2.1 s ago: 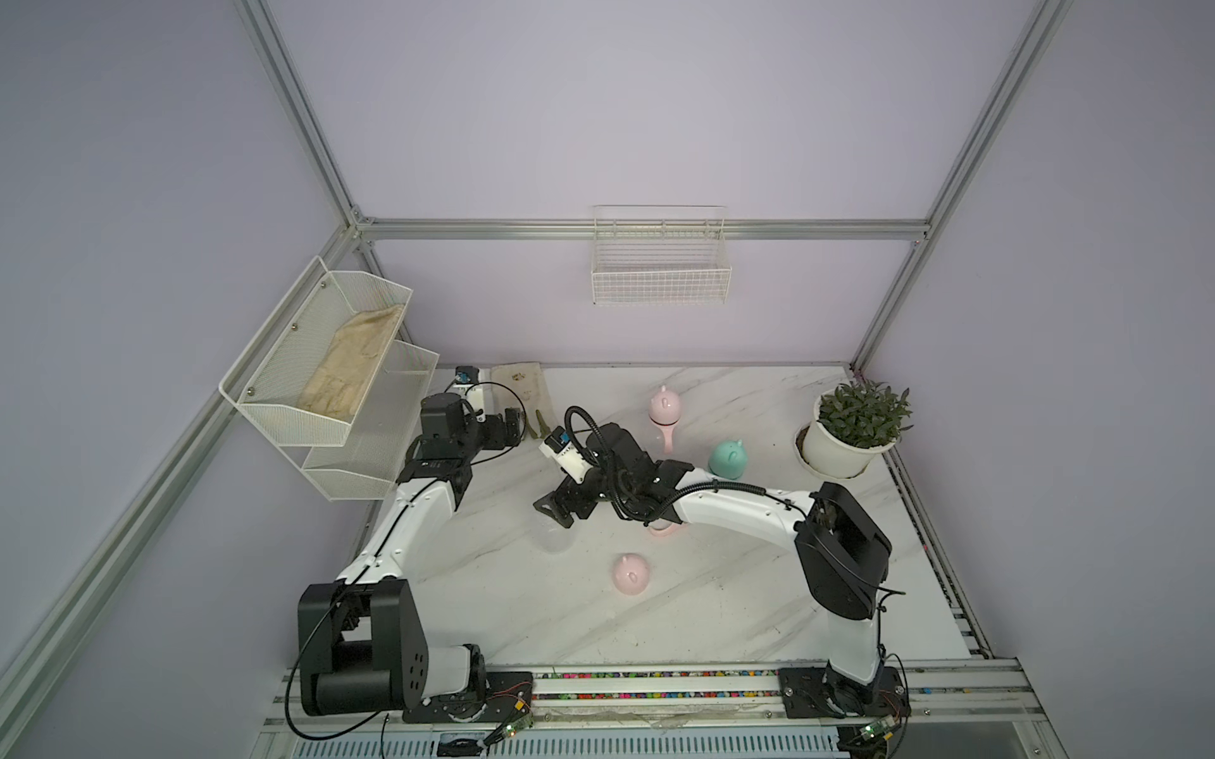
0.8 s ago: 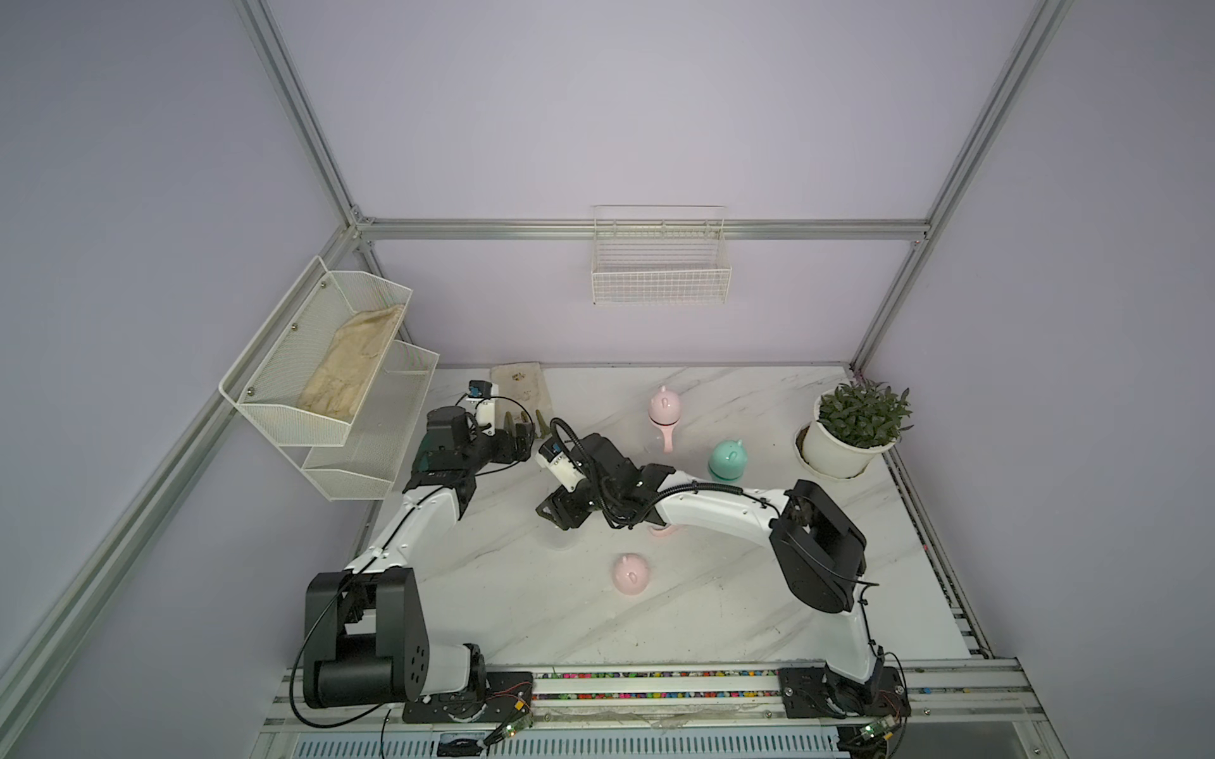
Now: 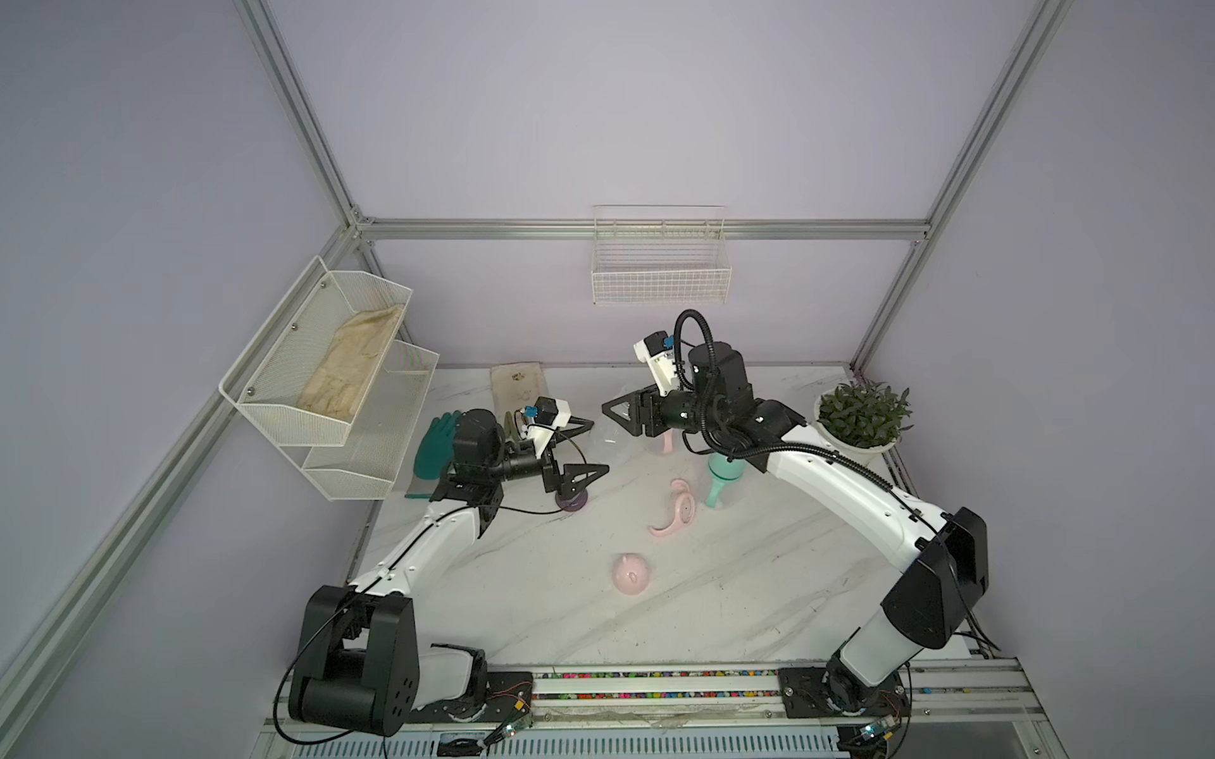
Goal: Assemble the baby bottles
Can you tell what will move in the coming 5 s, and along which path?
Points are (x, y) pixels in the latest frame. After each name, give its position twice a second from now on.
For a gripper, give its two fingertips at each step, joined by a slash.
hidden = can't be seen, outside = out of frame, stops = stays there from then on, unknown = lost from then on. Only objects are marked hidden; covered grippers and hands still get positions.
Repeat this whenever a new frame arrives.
clear bottle body: (615, 421) (606, 416) (604, 412) (586, 405) (564, 396) (547, 389) (549, 391) (549, 394) (560, 401) (595, 422) (607, 430)
pink handle ring: (676, 507) (676, 507) (676, 507) (677, 507) (679, 507) (680, 507) (683, 506) (678, 502) (668, 482) (651, 405) (638, 380)
robot's left gripper: (593, 426)/(607, 468) (608, 425)/(621, 466) (610, 428)/(621, 458) (570, 410)/(598, 431) (530, 401)/(567, 416) (535, 405)/(571, 422) (536, 408)/(571, 426) (536, 410)/(571, 428) (546, 414)/(579, 435) (590, 433)/(611, 465) (603, 433)/(623, 463)
robot's right gripper: (604, 407)/(624, 400) (593, 410)/(608, 403) (589, 411)/(607, 402) (620, 416)/(647, 410) (656, 520)/(679, 523) (670, 526)/(689, 536) (662, 523)/(677, 533) (651, 526)/(659, 530) (649, 512)/(655, 512) (673, 420)/(679, 420) (644, 401)/(650, 399)

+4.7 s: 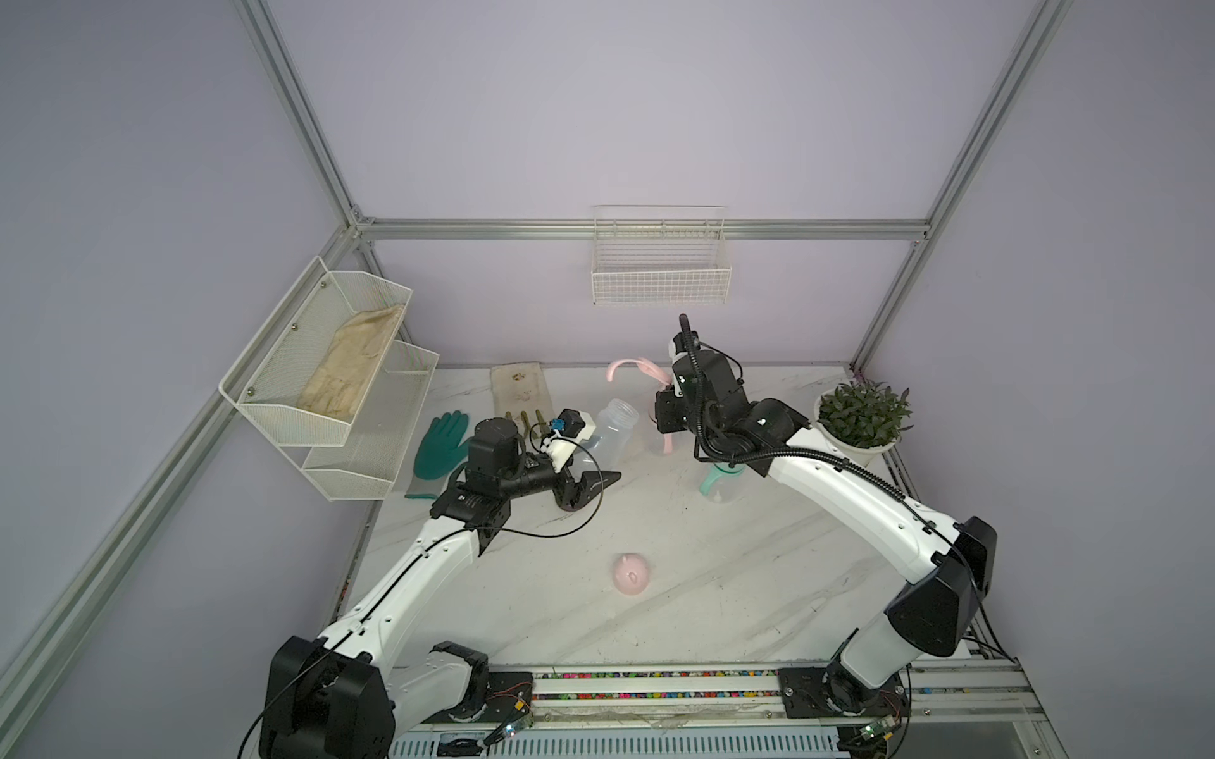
pink handle ring: (644, 374) (634, 384) (625, 394) (617, 403) (618, 404) (621, 402) (621, 400) (621, 398) (625, 392) stops
robot's left gripper: (600, 441)/(618, 473) (602, 428)/(623, 457) (598, 426)/(621, 454) (595, 434)/(619, 460) (590, 435)/(615, 461) (595, 435)/(619, 461) (594, 431)/(618, 457) (594, 430)/(618, 455) (593, 426)/(619, 452) (592, 424)/(618, 451) (597, 417)/(623, 443)
robot's right gripper: (663, 396)/(669, 395) (641, 405)/(647, 403) (644, 409)/(650, 407) (651, 416)/(656, 413) (657, 414)/(662, 411) (655, 413)/(661, 411) (651, 410)/(657, 408) (642, 417)/(648, 415) (648, 410)/(654, 408) stops

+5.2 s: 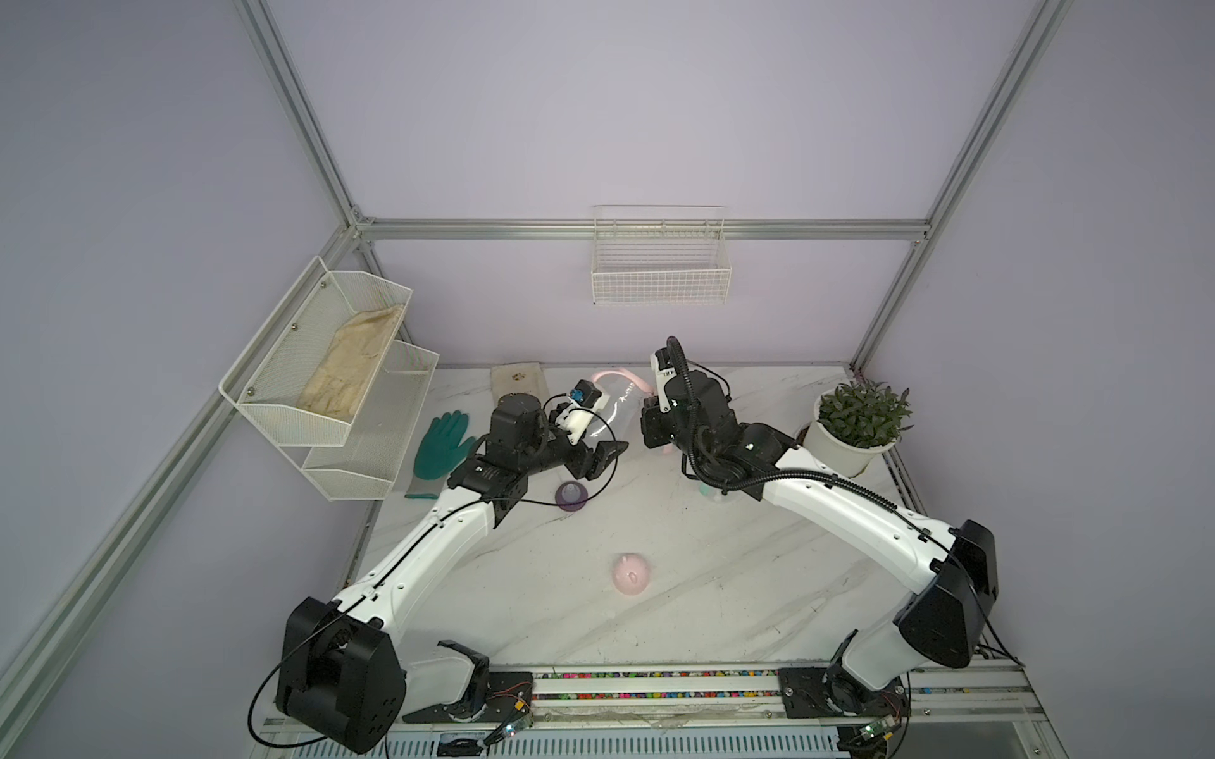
clear bottle body: (609, 410) (609, 415) (608, 410) (578, 385) (544, 383) (537, 397) (541, 400) (543, 402) (544, 413) (544, 424) (549, 435)
pink handle ring: (626, 383) (628, 393) (623, 393) (582, 374) (544, 371) (541, 381) (545, 385) (547, 387) (547, 397) (548, 407) (553, 418)
purple nipple collar: (571, 495) (571, 495) (571, 495) (571, 495) (571, 495) (571, 495) (566, 497) (564, 497) (584, 467) (603, 436) (619, 406)
robot's left gripper: (600, 416)/(625, 443) (597, 423)/(623, 448) (601, 418)/(627, 445) (577, 392)/(609, 414) (512, 387)/(551, 407) (532, 403)/(563, 428) (536, 404)/(566, 434) (537, 406)/(566, 435) (537, 409)/(567, 438) (539, 415)/(568, 450) (550, 429)/(575, 464)
robot's right gripper: (644, 403)/(650, 402) (638, 418)/(644, 416) (642, 421)/(653, 415) (626, 441)/(661, 418) (588, 493)/(620, 471) (551, 504)/(584, 479) (553, 511)/(586, 486) (549, 507)/(573, 488) (560, 502)/(584, 485) (579, 440)/(607, 424) (607, 406)/(638, 389)

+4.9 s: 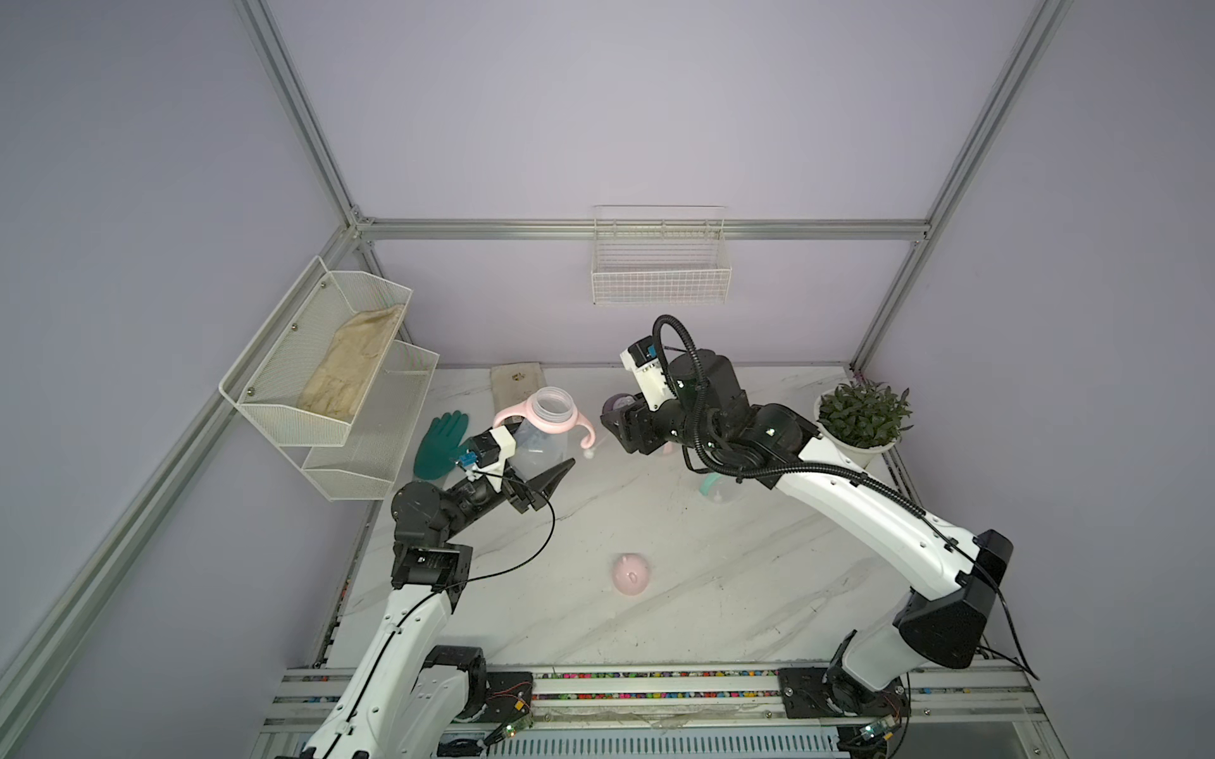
clear bottle body: (545, 433) (566, 442) (583, 450) (591, 456) (594, 459) (597, 460) (604, 461) (607, 461) (607, 460) (602, 454) (596, 448)
pink handle ring: (549, 416) (571, 427) (589, 438) (598, 445) (602, 448) (604, 449) (611, 448) (615, 448) (615, 448) (610, 442) (604, 435)
purple nipple collar: (619, 412) (619, 386) (615, 374) (615, 375) (615, 377) (611, 390) (626, 408) (626, 425) (623, 430) (619, 426) (615, 419)
robot's left gripper: (544, 422)/(571, 458) (575, 446)/(594, 479) (579, 451)/(598, 483) (589, 458)/(606, 490) (590, 459)/(607, 492) (592, 461)/(609, 493) (603, 457)/(620, 492) (604, 454)/(622, 490) (606, 454)/(623, 491) (605, 453)/(623, 489) (586, 437)/(612, 468)
robot's right gripper: (604, 417)/(635, 400) (613, 371)/(647, 352) (598, 383)/(629, 363) (599, 386)/(629, 365) (598, 386)/(628, 365) (595, 389)/(623, 368) (612, 417)/(634, 404) (615, 434)/(631, 424) (613, 434)/(628, 425) (611, 435)/(625, 426) (607, 420)/(624, 418)

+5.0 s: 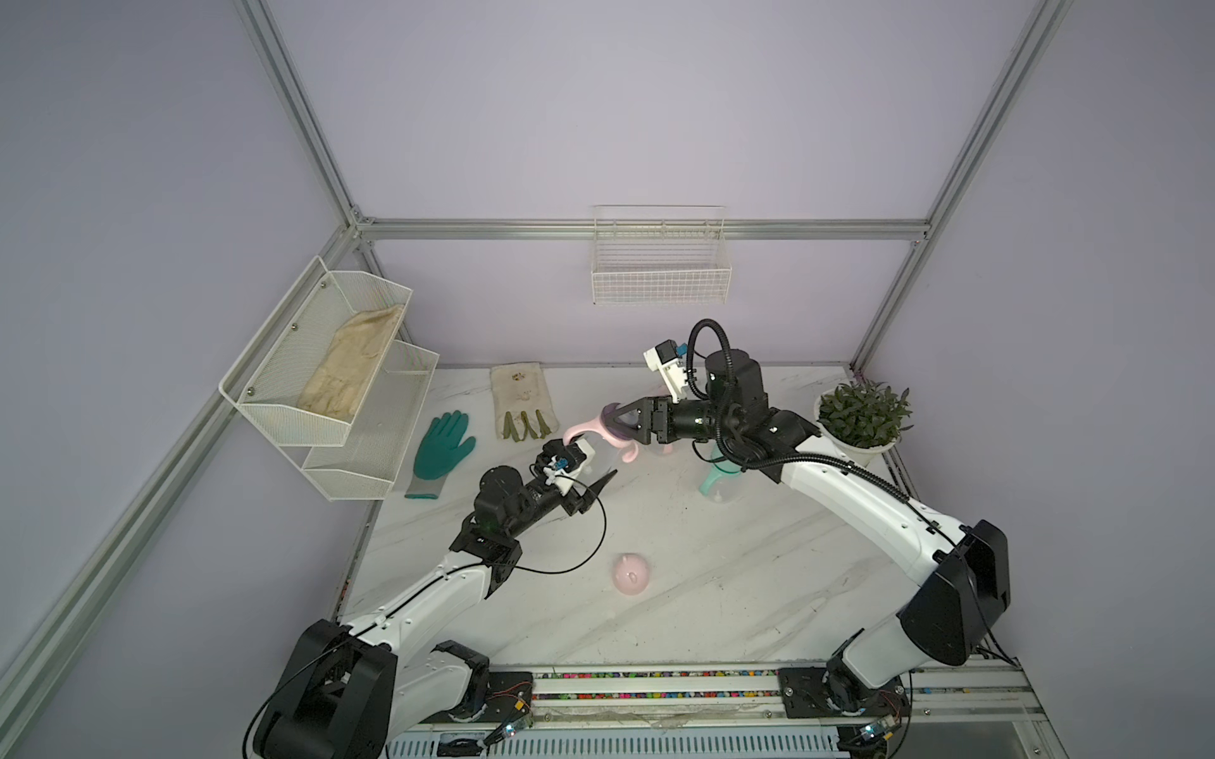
clear bottle body: (596, 448) (580, 438) (580, 439) (600, 460) (607, 473) (614, 486) (619, 494) (619, 495) (619, 496) (619, 497) (615, 472)
pink handle ring: (604, 435) (589, 420) (590, 423) (611, 447) (620, 462) (629, 477) (634, 486) (634, 488) (635, 489) (636, 490) (628, 461)
purple nipple collar: (615, 419) (602, 407) (601, 408) (623, 434) (632, 448) (642, 462) (647, 472) (648, 475) (648, 476) (649, 478) (645, 448)
robot's left gripper: (586, 437)/(612, 468) (560, 421)/(591, 447) (549, 422)/(584, 445) (602, 459)/(622, 496) (624, 487)/(629, 531) (624, 490)/(629, 534) (624, 487)/(630, 530) (623, 490)/(629, 532) (623, 492)/(629, 535) (622, 491)/(628, 534) (610, 455)/(628, 495)
robot's right gripper: (607, 420)/(624, 418) (593, 401)/(610, 407) (599, 414)/(629, 410) (636, 445)/(665, 411) (644, 480)/(664, 445) (644, 500)/(662, 467) (636, 500)/(655, 470) (637, 496)/(657, 465) (642, 499)/(658, 471) (642, 502)/(657, 477) (636, 471)/(655, 452)

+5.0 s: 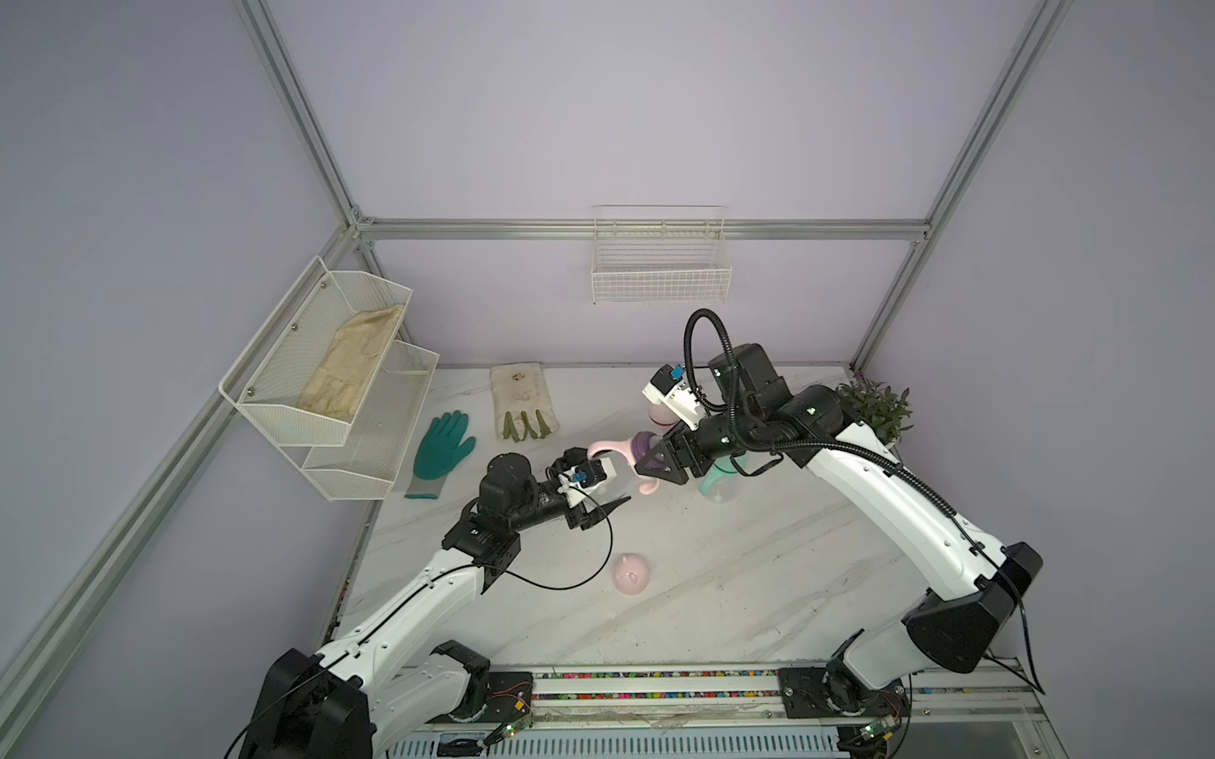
clear bottle body: (615, 472) (590, 444) (616, 467) (637, 492) (644, 516) (642, 516) (640, 515) (624, 494) (604, 468) (590, 446) (603, 457)
pink handle ring: (628, 461) (602, 431) (628, 456) (652, 483) (663, 510) (661, 510) (659, 507) (642, 485) (621, 458) (606, 434) (610, 446)
purple nipple collar: (645, 448) (619, 417) (645, 446) (670, 475) (683, 499) (682, 499) (680, 496) (660, 473) (635, 445) (616, 420) (615, 435)
robot's left gripper: (610, 455)/(628, 495) (571, 422)/(598, 450) (562, 423)/(590, 447) (636, 483)/(646, 528) (649, 502)/(652, 548) (648, 504)/(650, 550) (645, 501)/(649, 546) (613, 458)/(632, 499) (573, 434)/(602, 464) (570, 433)/(607, 472) (542, 429)/(591, 459)
robot's right gripper: (636, 471)/(655, 452) (607, 429)/(628, 427) (611, 411)/(643, 408) (670, 468)/(695, 435) (671, 520)/(689, 482) (667, 520)/(684, 487) (669, 517)/(684, 489) (640, 475)/(660, 456) (607, 438)/(626, 426) (606, 429)/(627, 421) (610, 443)/(636, 427)

